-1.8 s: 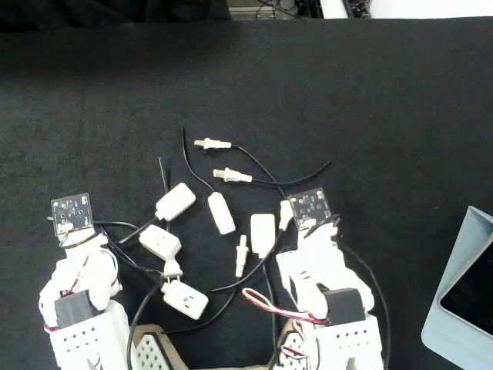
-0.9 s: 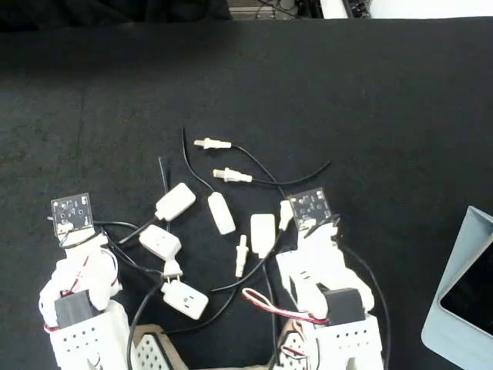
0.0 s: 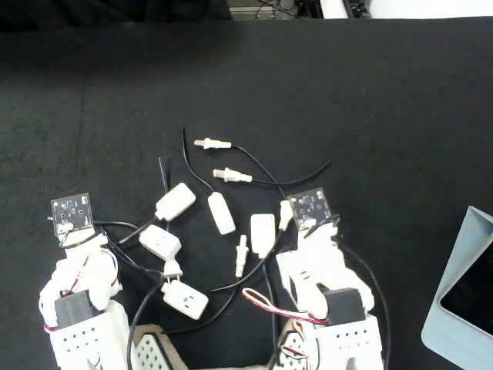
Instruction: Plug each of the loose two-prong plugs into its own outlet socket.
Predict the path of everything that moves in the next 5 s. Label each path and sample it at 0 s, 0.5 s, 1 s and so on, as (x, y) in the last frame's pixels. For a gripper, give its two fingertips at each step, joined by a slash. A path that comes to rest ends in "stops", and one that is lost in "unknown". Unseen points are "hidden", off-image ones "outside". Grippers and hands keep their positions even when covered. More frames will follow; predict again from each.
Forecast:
white two-prong plug with black cord: (287, 213) (287, 213) (287, 213) (287, 213) (287, 213) (287, 213) (287, 213) (287, 214) hidden hidden (307, 103)
left gripper: (83, 240)/(89, 240) (101, 239)/(107, 239) (110, 238)/(116, 238) stops
right gripper: (302, 234)/(308, 232) (302, 234)/(308, 232) (304, 233)/(310, 231) (310, 224)/(316, 222) (309, 200)/(317, 198) (286, 184)/(303, 179) (278, 195)/(300, 189) (281, 211)/(299, 207) (286, 198)/(299, 195) (297, 150)/(309, 148) (299, 110)/(314, 107)

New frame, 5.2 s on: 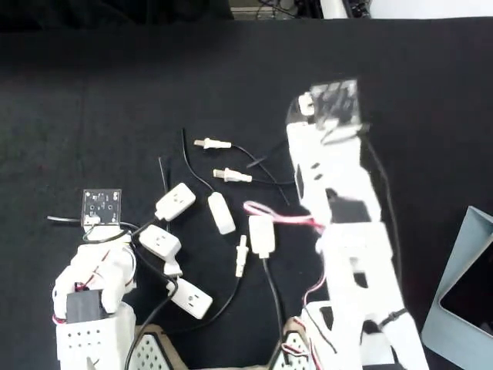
white two-prong plug with black cord: (307, 103) hidden hidden hidden hidden hidden (327, 220) (330, 215) (313, 206) (240, 187) (207, 200)
left gripper: (106, 237)/(112, 237) (106, 237)/(112, 237) (106, 237)/(112, 237) (106, 237)/(112, 237) (106, 237)/(112, 237) (106, 237)/(112, 237) (106, 237)/(112, 237) (106, 237)/(112, 237) (103, 207)/(109, 207) (101, 159)/(106, 159) (161, 156)/(167, 156)
right gripper: (297, 100)/(313, 96) (293, 158)/(306, 155) (325, 158)/(337, 156) (321, 200)/(334, 198) (321, 213)/(333, 211) (320, 216)/(332, 214) (320, 213)/(331, 210) (323, 207)/(335, 203) (307, 197)/(318, 193) (236, 192)/(247, 186) (203, 206)/(213, 198)

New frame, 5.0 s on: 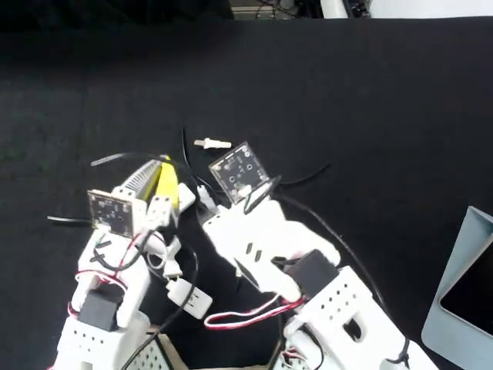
white two-prong plug with black cord: (207, 200) (211, 203) (216, 207) (220, 222) (218, 203) (235, 201) hidden hidden hidden hidden hidden
left gripper: (161, 156)/(167, 156) (176, 165)/(182, 166) (192, 174)/(197, 176) (200, 186)/(205, 190) (164, 173)/(169, 175) (135, 180)/(141, 182) (138, 201)/(143, 203) (164, 219)/(171, 222) (173, 202)/(189, 211) (172, 189)/(192, 200) (166, 190)/(186, 204)
right gripper: (203, 206)/(213, 198) (207, 209)/(218, 201) (211, 213)/(223, 204) (216, 226)/(226, 217) (215, 211)/(226, 203) (231, 208)/(243, 201) (251, 201)/(262, 197) (263, 196)/(275, 193) (271, 195)/(283, 192) stops

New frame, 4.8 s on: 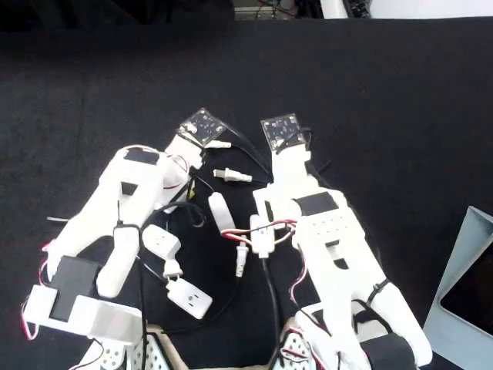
white two-prong plug with black cord: hidden hidden hidden hidden hidden hidden hidden (210, 170) (185, 173) stops
white outlet socket with black cord: (173, 200) (163, 207) (157, 203) hidden (185, 209) (178, 201) (173, 194) stops
left gripper: (170, 187)/(191, 199) (160, 196)/(180, 212) (153, 193)/(167, 210) (170, 206)/(183, 223) (178, 201)/(192, 218) (168, 186)/(180, 197) (147, 178)/(155, 179) (122, 187)/(124, 180) (113, 198)/(112, 190) stops
right gripper: (271, 195)/(283, 192) (271, 195)/(283, 192) (271, 195)/(283, 192) (271, 195)/(283, 192) (271, 195)/(283, 192) (271, 195)/(283, 192) (252, 187)/(264, 182) (208, 177)/(218, 169) (182, 179)/(192, 171) stops

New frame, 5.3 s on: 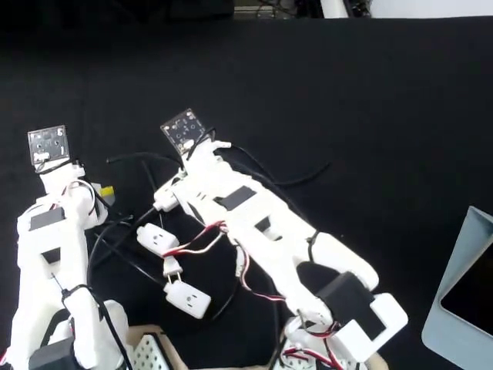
white two-prong plug with black cord: (182, 176) (182, 177) (182, 178) (183, 179) (210, 116) (263, 82) (263, 79) (265, 82) stops
white outlet socket with black cord: (173, 193) (173, 193) (173, 193) (173, 193) (198, 126) (246, 89) (253, 94) stops
right gripper: (179, 182)/(189, 173) (179, 183)/(189, 174) (179, 183)/(189, 175) (180, 184)/(190, 176) (206, 123)/(217, 116) (260, 86)/(272, 81) (259, 86)/(278, 83) (236, 119)/(262, 121) (225, 146)/(253, 156) (224, 158)/(250, 172) (227, 162)/(249, 176)

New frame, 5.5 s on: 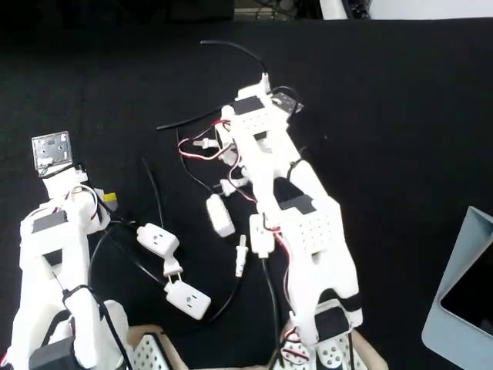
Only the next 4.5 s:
white two-prong plug with black cord: (232, 186) (239, 177) (258, 188) (281, 218) (282, 226) (281, 227) (279, 230) (275, 233) (273, 236) (270, 239)
white outlet socket with black cord: (220, 216) (209, 222) stops
white outlet socket with black cord: (262, 235) (262, 235) (262, 235) (262, 235) (262, 235) (261, 235) (258, 236) (254, 236) (249, 237) (243, 239)
white two-prong plug with black cord: (241, 256) (241, 256) (241, 256) (241, 256) (241, 256) (241, 256) (239, 256) (237, 257) (234, 258) (230, 259)
right gripper: (230, 166)/(248, 180) (240, 155)/(252, 162) (255, 165)/(265, 168) (271, 195)/(280, 194) (273, 205)/(283, 202) (273, 213)/(283, 209) (270, 217)/(281, 213) (268, 219)/(278, 216) (265, 223)/(276, 219) (263, 227)/(273, 223)

